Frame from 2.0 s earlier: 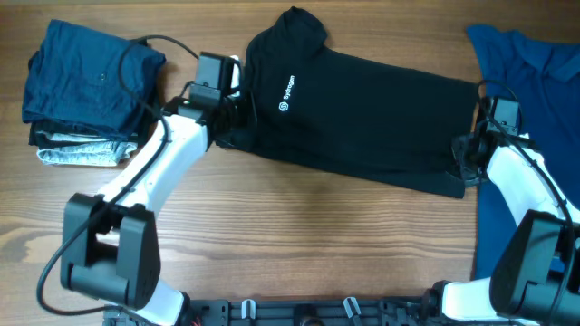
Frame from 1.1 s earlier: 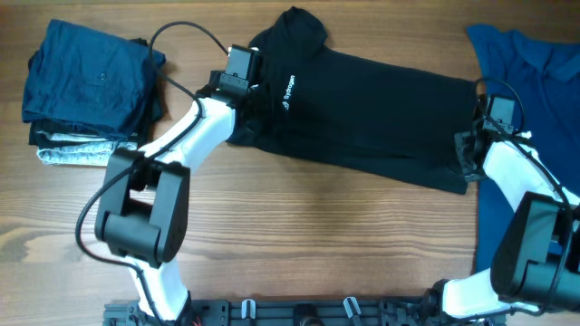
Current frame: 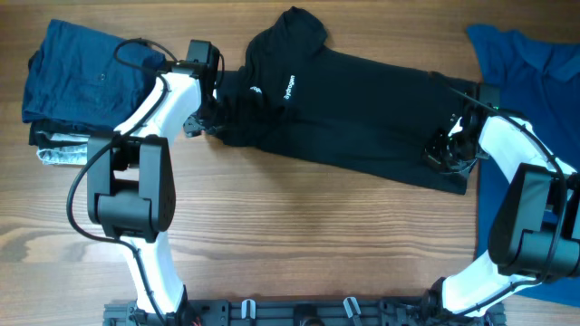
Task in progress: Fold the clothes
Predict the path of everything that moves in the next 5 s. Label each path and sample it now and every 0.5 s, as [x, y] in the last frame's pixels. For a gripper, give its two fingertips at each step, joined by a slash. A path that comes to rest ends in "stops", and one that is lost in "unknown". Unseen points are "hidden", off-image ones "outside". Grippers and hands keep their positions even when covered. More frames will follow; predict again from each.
black shirt with white logo: [344, 110] [343, 110] [337, 111] [328, 112] stops
robot's left gripper: [202, 131]/[231, 126] [205, 142]/[223, 136] [193, 135]/[193, 135] [188, 135]/[189, 135] [186, 135]/[189, 134] [186, 146]/[187, 146] [175, 131]/[194, 123] [255, 127]/[255, 127] [237, 112]/[237, 112] [241, 109]/[241, 109] [220, 74]/[240, 71]
robot's right gripper: [430, 164]/[430, 164] [430, 164]/[430, 164] [430, 164]/[430, 165] [426, 172]/[432, 176] [431, 184]/[446, 194] [448, 178]/[452, 179] [442, 150]/[472, 163] [418, 124]/[447, 139] [422, 81]/[458, 96] stops

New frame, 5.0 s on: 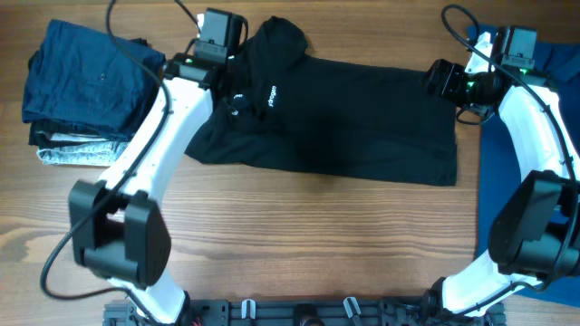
robot's left gripper: [220, 74]/[240, 71] [222, 97]/[240, 107] [229, 109]/[235, 112] [231, 89]/[236, 90] [226, 83]/[230, 83] [248, 130]/[250, 130] [265, 102]/[270, 103] [290, 102]/[298, 103] [240, 103]/[242, 103] [249, 93]/[255, 94] [252, 91]/[259, 91]

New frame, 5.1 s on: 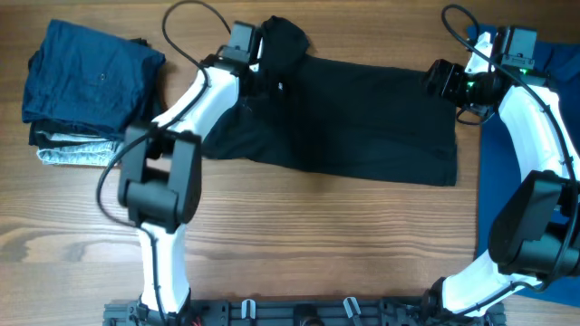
robot's left gripper: [249, 85]/[260, 86] [206, 143]/[206, 143] [201, 152]/[201, 152] [190, 164]/[190, 164] [184, 148]/[206, 138] [175, 152]/[215, 134] stops
robot's right gripper: [422, 81]/[458, 95] [422, 81]/[458, 95] [422, 81]/[458, 95] [422, 81]/[458, 95] [434, 143]/[434, 143] [432, 157]/[433, 157] [433, 145]/[433, 145] [446, 110]/[454, 114] [491, 32]/[515, 38] [443, 63]/[469, 69] [436, 76]/[463, 82]

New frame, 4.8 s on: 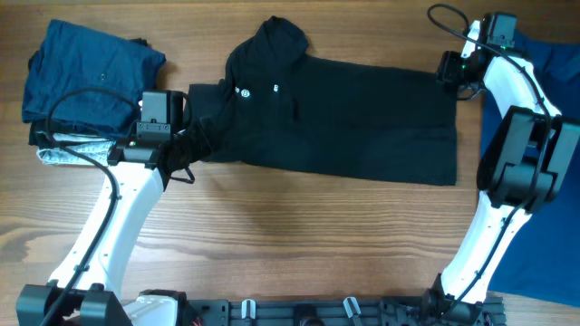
robot's left gripper: [175, 153]/[215, 134] [175, 153]/[215, 134] [175, 153]/[215, 135] [175, 153]/[215, 135] [175, 153]/[215, 135] [181, 124]/[221, 110] [234, 2]/[269, 14] [259, 26]/[282, 44] [241, 52]/[263, 55] [238, 15]/[261, 26] [247, 28]/[272, 41]
robot's right gripper: [439, 71]/[464, 77] [439, 82]/[461, 86] [439, 76]/[466, 75] [442, 79]/[455, 77] [445, 80]/[445, 80] [449, 71]/[449, 71] stops

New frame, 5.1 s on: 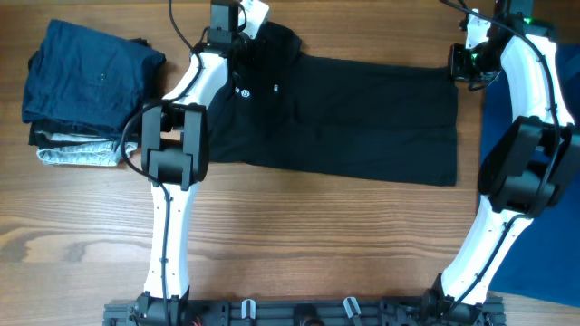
black shirt with white logo: [324, 110] [321, 110] [315, 119] [313, 136] [313, 142] stops
robot's left gripper: [255, 33]/[270, 42] [260, 32]/[261, 32] [238, 59]/[238, 59] [234, 105]/[234, 105] [224, 151]/[225, 151] [212, 123]/[231, 119] [230, 114]/[230, 114] [231, 121]/[232, 120] stops
robot's right gripper: [450, 73]/[451, 73] [451, 70]/[451, 70] [442, 86]/[443, 86] [446, 125]/[447, 125] [439, 155]/[439, 155] [445, 114]/[465, 120] [358, 131]/[358, 131] [368, 166]/[368, 166] [380, 144]/[380, 144] [402, 180]/[402, 180] [425, 168]/[426, 168]

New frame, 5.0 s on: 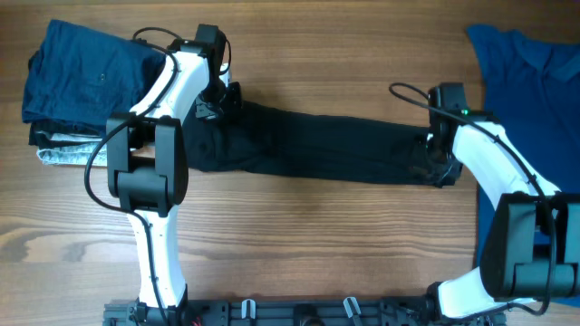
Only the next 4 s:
black shirt with white logo: [314, 146] [312, 145] [311, 146] [309, 148] [308, 149] [308, 149] [305, 150] stops
robot's left gripper: [231, 120]/[234, 119] [231, 67]/[231, 67] [297, 136]/[297, 136] [284, 155]/[284, 155] [285, 149]/[285, 149] [275, 158]/[275, 158] [266, 168]/[266, 168] [257, 147]/[257, 147] [201, 143]/[211, 142]
robot's right gripper: [425, 168]/[426, 168] [434, 137]/[435, 137] [430, 129]/[434, 130] [424, 129]/[425, 129] [406, 150]/[406, 150] [406, 150]/[406, 150] [406, 152]/[407, 152] [384, 178]/[384, 178] [386, 175]/[387, 175]

